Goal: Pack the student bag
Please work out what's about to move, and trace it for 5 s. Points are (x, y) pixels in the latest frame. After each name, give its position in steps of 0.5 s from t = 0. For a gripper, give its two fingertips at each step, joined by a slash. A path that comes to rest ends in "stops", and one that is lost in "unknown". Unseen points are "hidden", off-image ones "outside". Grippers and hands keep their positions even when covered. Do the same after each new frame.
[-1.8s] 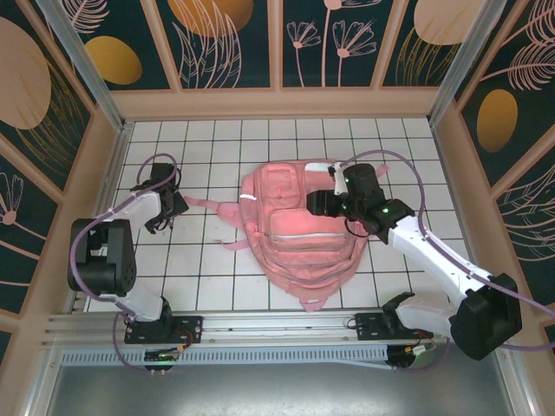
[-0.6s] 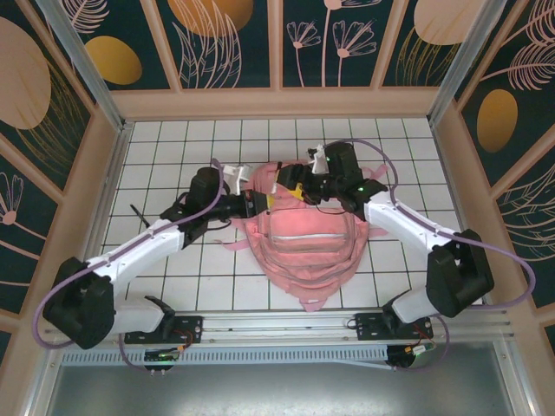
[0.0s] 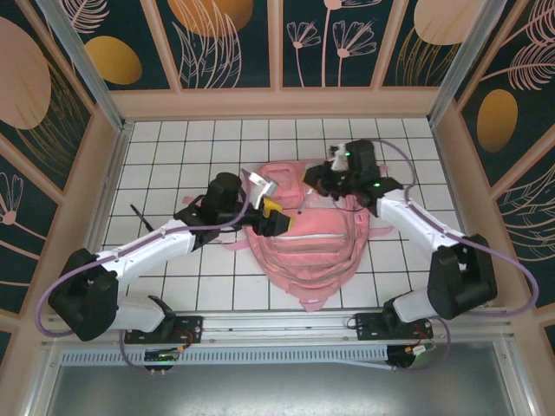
pink backpack: (305, 227) (305, 227) (305, 227) (311, 226) (319, 226) (322, 223) (324, 220) (320, 216) (316, 212) stops
white marker with black cap: (309, 196) (356, 192) (357, 211) (357, 217) (356, 220) hidden hidden hidden hidden hidden hidden
robot's left gripper: (282, 210)/(293, 220) (292, 227)/(295, 248) (299, 220)/(299, 245) (290, 236)/(291, 249) (304, 228)/(305, 228) (315, 216)/(315, 216) (315, 204)/(315, 204) (271, 170)/(293, 177) (143, 214)/(164, 200) (146, 236)/(159, 227) (156, 232)/(159, 230)
robot's right gripper: (301, 180)/(302, 181) (355, 172)/(357, 173) (354, 194)/(356, 195) (352, 194)/(353, 196) (350, 202)/(351, 203) (353, 220)/(353, 223) (329, 206)/(333, 226) (357, 189)/(359, 208) (339, 162)/(353, 176) (333, 161)/(347, 173) (333, 162)/(346, 174)

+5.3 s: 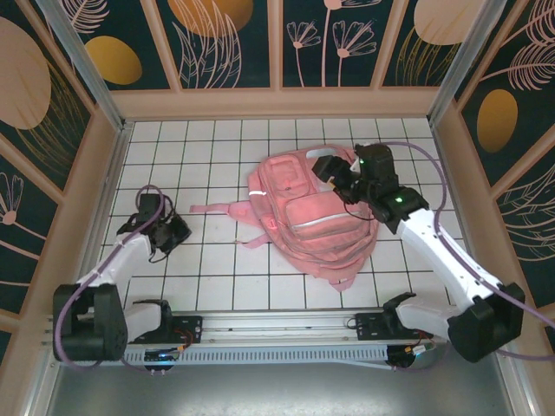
pink backpack: (316, 212) (316, 212) (316, 212) (317, 213) (325, 218) (330, 219) (334, 218) (334, 218) (329, 220) (307, 218) (274, 204)
black pen: hidden (277, 208) (328, 206) (375, 201) (372, 227) hidden hidden hidden hidden hidden hidden
robot's left gripper: (184, 234)/(185, 233) (275, 219)/(275, 219) (299, 216)/(316, 221) (300, 216)/(310, 247) (318, 214)/(318, 214) (328, 210)/(329, 210) (332, 208)/(333, 208) (316, 172)/(328, 191) (296, 193)/(310, 207) (268, 218)/(279, 237) (270, 211)/(272, 232)
robot's right gripper: (315, 168)/(329, 182) (279, 191)/(293, 203) (309, 188)/(311, 190) (371, 179)/(373, 181) (364, 217)/(365, 220) (351, 221)/(352, 224) (350, 209)/(353, 226) (387, 209)/(394, 226) (363, 210)/(366, 213) (297, 182)/(300, 183) (293, 168)/(300, 172)

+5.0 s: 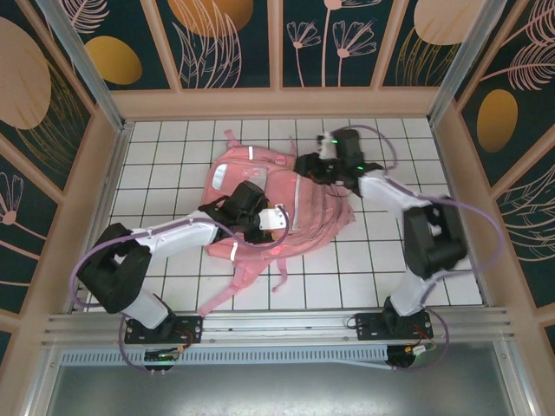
pink backpack: (274, 204) (275, 204) (279, 206) (274, 206) (284, 204) (298, 202) (312, 199) stops
robot's left gripper: (269, 211)/(272, 233) (283, 219)/(283, 219) (286, 221)/(286, 221) (283, 222)/(283, 222) (247, 179)/(255, 187) (244, 197)/(257, 193) (260, 210)/(271, 206) (263, 212)/(275, 207) (264, 209)/(277, 205) (262, 202)/(279, 199) (271, 212)/(279, 209)
robot's right gripper: (292, 168)/(298, 172) (302, 230)/(313, 233) (302, 225)/(303, 225) (329, 213)/(330, 213) (296, 218)/(296, 218) (276, 229)/(276, 229) stops

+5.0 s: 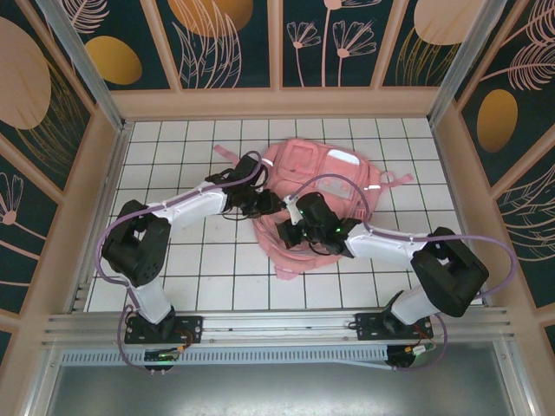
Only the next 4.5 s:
pink backpack: (314, 200) (310, 199) (301, 197) (293, 195) (284, 193) (281, 194) (276, 195) (270, 194) stops
robot's left gripper: (271, 211)/(278, 210) (267, 208)/(267, 208) (253, 197)/(253, 197) (224, 184)/(238, 177) (239, 209)/(253, 200) (251, 212)/(251, 212) (244, 213)/(244, 213) (222, 190)/(240, 185) (157, 195)/(192, 195) (150, 200)/(183, 199)
robot's right gripper: (278, 229)/(278, 229) (294, 231)/(295, 231) (321, 229)/(321, 229) (290, 231)/(290, 231) (274, 230)/(274, 230) (269, 232)/(269, 232) (284, 227)/(285, 227) (301, 208)/(321, 205) (376, 190)/(409, 196) (376, 206)/(406, 211)

